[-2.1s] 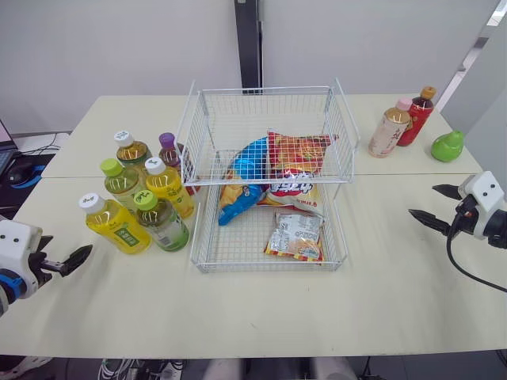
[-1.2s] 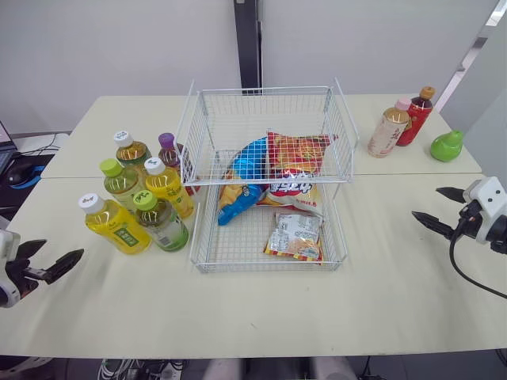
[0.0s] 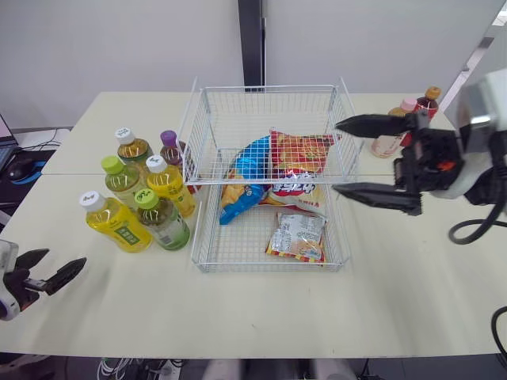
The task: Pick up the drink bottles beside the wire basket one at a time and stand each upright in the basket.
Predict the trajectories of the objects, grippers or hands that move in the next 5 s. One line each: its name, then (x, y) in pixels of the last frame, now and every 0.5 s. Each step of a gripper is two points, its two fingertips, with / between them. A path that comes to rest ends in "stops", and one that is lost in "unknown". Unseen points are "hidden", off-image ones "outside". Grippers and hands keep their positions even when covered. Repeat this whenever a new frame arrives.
yellow drink bottle with green label stripe: (117, 226) (117, 226) (117, 226) (117, 226) (107, 169) (96, 112) (86, 55) (233, 55) (284, 70) (302, 85) (303, 89)
left gripper: (49, 249)/(86, 258) (25, 221)/(64, 227) (64, 185)/(107, 192) (88, 187)/(128, 194) (74, 125)/(108, 129) (60, 62)/(88, 65) (46, 0)/(67, 0) (235, 0)/(251, 0) (301, 14)/(312, 22) (321, 37)/(333, 45) (245, 41)/(267, 56)
right gripper: (334, 126)/(332, 187) (300, 152)/(303, 210) (299, 154)/(303, 212) (299, 150)/(304, 211) (315, 143)/(315, 202) (331, 136)/(326, 193) (347, 129)/(337, 184) (373, 115)/(349, 165) (384, 112)/(353, 156) (384, 116)/(351, 158) (372, 118)/(345, 163)

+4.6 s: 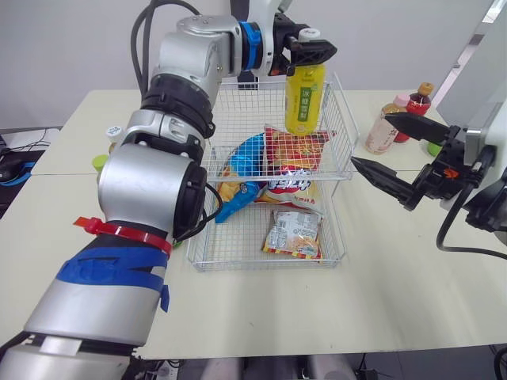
pale green plum tea bottle: (128, 188) (128, 188) (128, 188) (128, 188) (128, 188) (128, 188) (128, 188) (128, 188) (103, 163) (79, 137) (156, 43)
left gripper: (325, 41)/(337, 50) (225, 40)/(249, 57) (126, 40)/(162, 65) (54, 139)/(95, 155) (54, 176)/(93, 186) (73, 168)/(110, 174) (96, 156)/(131, 160) (106, 150)/(134, 156) (85, 118)/(109, 125) (64, 86)/(83, 94) (143, 0)/(160, 0)
right gripper: (384, 116)/(351, 158) (370, 118)/(343, 164) (355, 120)/(335, 170) (331, 130)/(320, 181) (312, 143)/(304, 197) (306, 151)/(299, 208) (304, 156)/(299, 216) (303, 156)/(295, 214) (319, 147)/(309, 203) (334, 139)/(322, 192) (338, 131)/(324, 182)

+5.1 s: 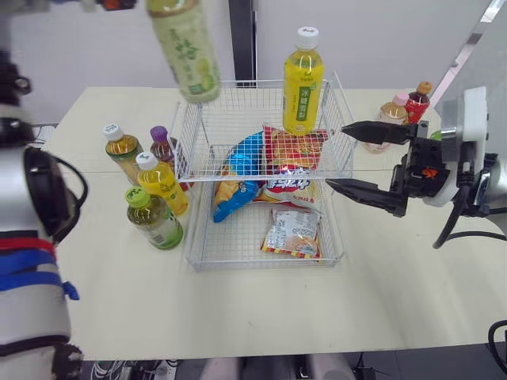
pale green plum tea bottle: (185, 44) (250, 85) (252, 88) (254, 90) stops
amber tea bottle with white cap: (136, 158) (136, 158) (136, 158) (136, 158) (136, 158) (136, 158) (136, 158) (136, 158) (136, 158) (136, 158) (134, 135)
left gripper: (184, 0)/(200, 0) (261, 30)/(276, 43) (228, 18)/(247, 37) (194, 6)/(218, 32) (113, 50)/(148, 73) (57, 143)/(100, 158) (44, 190)/(89, 199) (58, 171)/(101, 179) (79, 141)/(118, 146) (100, 125)/(130, 128) (107, 99)/(131, 101)
right gripper: (341, 129)/(325, 180) (353, 123)/(332, 169) (356, 122)/(334, 169) (358, 121)/(336, 168) (344, 124)/(325, 174) (341, 131)/(325, 180) (349, 133)/(334, 180) (334, 150)/(319, 198) (323, 149)/(309, 198) (319, 143)/(304, 193) (316, 145)/(301, 193)

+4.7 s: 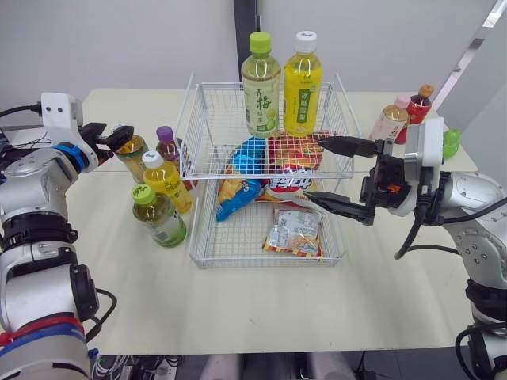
amber tea bottle with white cap: (136, 158) (133, 120) (129, 83) (125, 45) (185, 47) (204, 78) (212, 89) stops
left gripper: (107, 124)/(133, 127) (107, 83)/(130, 84) (107, 41)/(127, 42) (107, 0)/(124, 0) (181, 4)/(196, 6) (204, 23)/(218, 35) (211, 32)/(227, 48) (151, 0)/(176, 17) (137, 65)/(167, 81) (124, 130)/(158, 144) (116, 181)/(155, 194)
right gripper: (318, 142)/(303, 192) (315, 146)/(300, 194) (312, 149)/(297, 196) (310, 153)/(295, 197) (313, 153)/(297, 197) (318, 149)/(299, 195) (320, 147)/(302, 192) (322, 146)/(304, 190) (315, 143)/(306, 194) (308, 140)/(308, 198) (302, 139)/(310, 203)

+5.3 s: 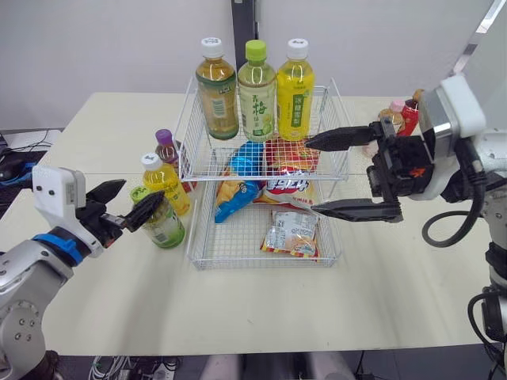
green tea bottle with printed green cap: (161, 221) (161, 221) (161, 221) (161, 221) (161, 221) (158, 219) (128, 205) (104, 170) (120, 76) (202, 95) (284, 115)
left gripper: (126, 180)/(165, 192) (123, 186)/(161, 200) (122, 188)/(158, 203) (125, 184)/(160, 200) (137, 180)/(172, 191) (143, 186)/(158, 191) (113, 165)/(129, 172) (84, 118)/(101, 126) (85, 5)/(106, 7) (191, 32)/(208, 41) (297, 59)/(310, 76)
right gripper: (304, 144)/(311, 207) (293, 168)/(294, 226) (291, 179)/(291, 233) (286, 185)/(285, 241) (286, 184)/(284, 240) (286, 184)/(284, 240) (298, 169)/(295, 226) (310, 157)/(306, 215) (323, 155)/(319, 213) (336, 148)/(327, 204) (348, 141)/(335, 195)

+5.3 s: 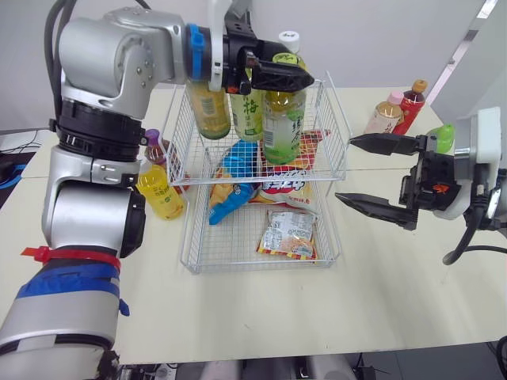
yellow juice bottle with yellow label: (168, 188) (168, 188) (168, 188) (168, 188) (168, 188) (168, 188) (168, 188) (158, 188) (137, 168) (120, 89) (189, 70)
left gripper: (293, 53)/(314, 80) (254, 14)/(275, 44) (121, 36)/(157, 64) (53, 151)/(94, 168) (92, 162)/(132, 173) (118, 148)/(156, 155) (137, 153)/(168, 157) (142, 156)/(158, 159) (118, 128)/(136, 133) (91, 22)/(110, 30) (181, 0)/(199, 5)
right gripper: (349, 141)/(334, 194) (348, 142)/(334, 196) (328, 146)/(318, 203) (305, 160)/(296, 216) (303, 168)/(295, 226) (303, 173)/(295, 230) (302, 175)/(294, 232) (305, 171)/(297, 228) (322, 147)/(313, 204) (330, 131)/(319, 191) (335, 134)/(324, 192)

